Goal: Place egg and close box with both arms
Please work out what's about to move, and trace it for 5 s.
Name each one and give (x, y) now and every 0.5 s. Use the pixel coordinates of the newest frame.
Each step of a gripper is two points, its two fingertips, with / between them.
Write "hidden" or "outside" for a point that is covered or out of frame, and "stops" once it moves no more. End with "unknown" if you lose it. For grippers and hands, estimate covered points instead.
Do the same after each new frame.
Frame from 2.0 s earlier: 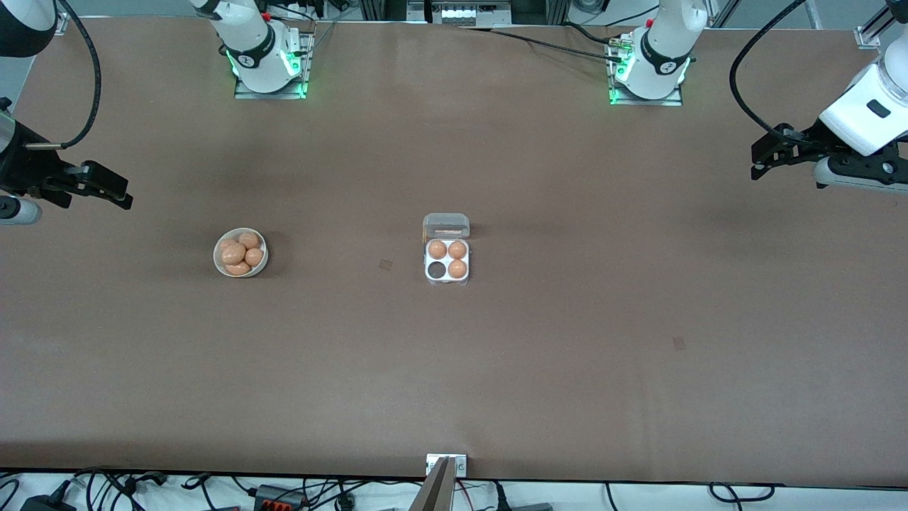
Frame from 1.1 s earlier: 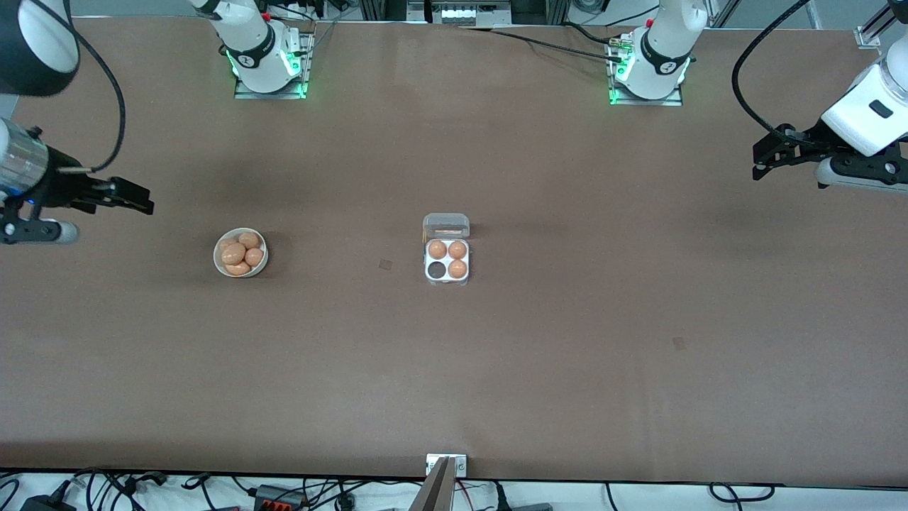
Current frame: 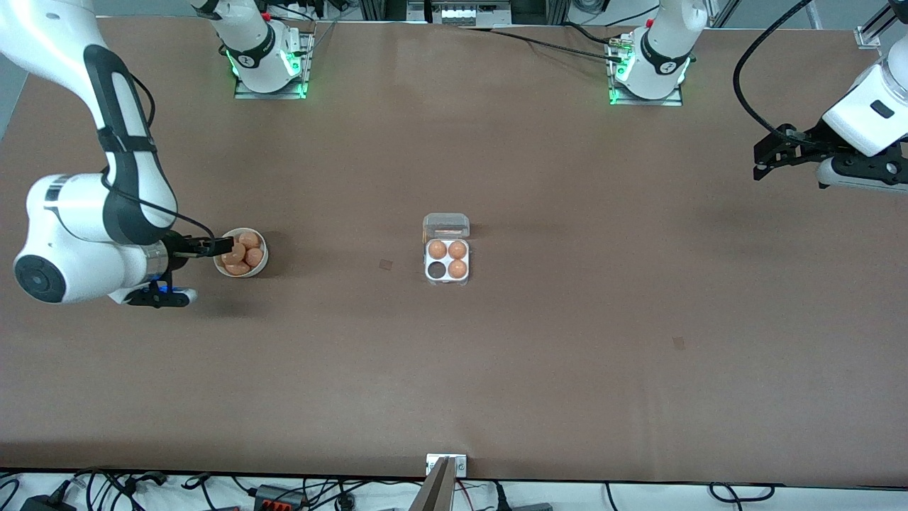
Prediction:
brown egg: (233, 254) (233, 254) (233, 254) (233, 254) (232, 254) (231, 253) (226, 253) (218, 260) (258, 267) (332, 268) (386, 270)
robot's right gripper: (191, 240)/(229, 241) (206, 242)/(242, 243) (207, 248)/(242, 251) (207, 253)/(242, 256) (210, 254)/(241, 256) (220, 254)/(237, 255) (217, 258)/(234, 260) (204, 267)/(223, 267) (248, 275)/(270, 270) (323, 272)/(344, 265) (377, 274)/(397, 266)

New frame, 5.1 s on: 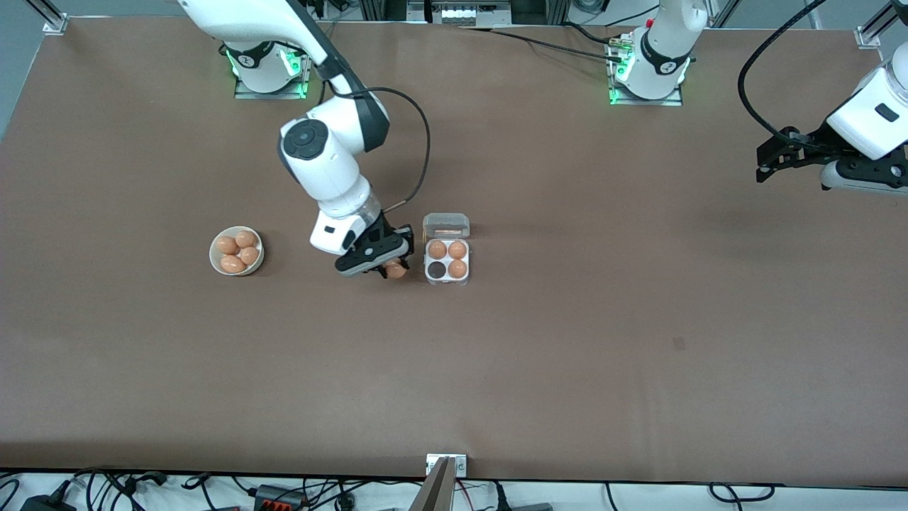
brown egg: (396, 270) (426, 270) (436, 270) stops
robot's left gripper: (760, 178)/(820, 185) (760, 178)/(820, 185) (760, 178)/(820, 185) (760, 178)/(820, 185) (760, 178)/(820, 185) (760, 178)/(820, 185) (759, 178)/(819, 186) (745, 154)/(801, 162) (736, 169)/(791, 178) (746, 180)/(772, 184) (685, 170)/(686, 170)
robot's right gripper: (385, 276)/(404, 267) (418, 276)/(436, 267) (430, 278)/(447, 268) (432, 278)/(448, 269) (429, 277)/(446, 268) (415, 281)/(448, 264) (387, 290)/(426, 274) (301, 268)/(348, 257) (166, 264)/(216, 268) (43, 207)/(92, 222) (41, 198)/(96, 205)

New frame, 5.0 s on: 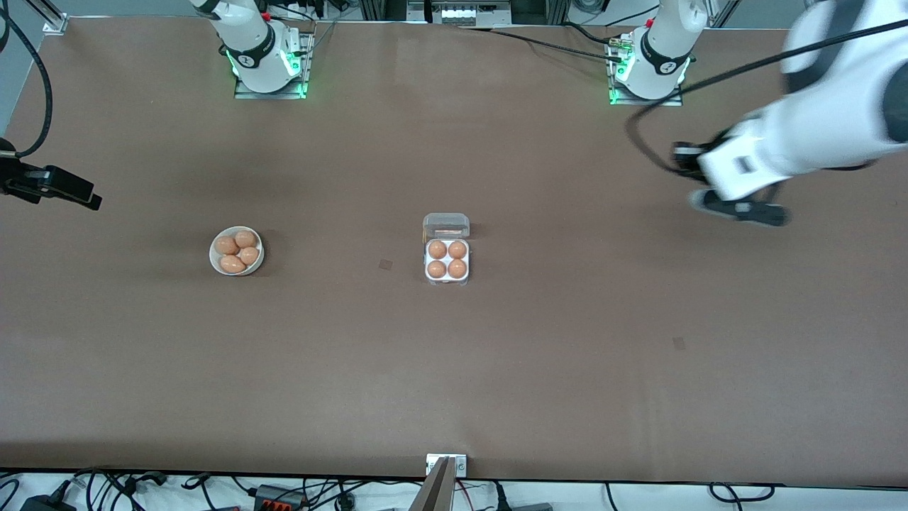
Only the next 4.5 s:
robot's left gripper: (679, 170)/(680, 170) (535, 165)/(535, 165) (465, 186)/(466, 186) (442, 218)/(443, 218) (465, 240)/(466, 240) (555, 230)/(560, 230) (657, 229)/(682, 235) (740, 210)/(800, 215) (744, 196)/(803, 200) (736, 177)/(795, 181)
robot's right gripper: (42, 199)/(96, 204) (40, 200)/(98, 203) (46, 192)/(104, 195) (50, 193)/(109, 195) (54, 193)/(112, 194) stops

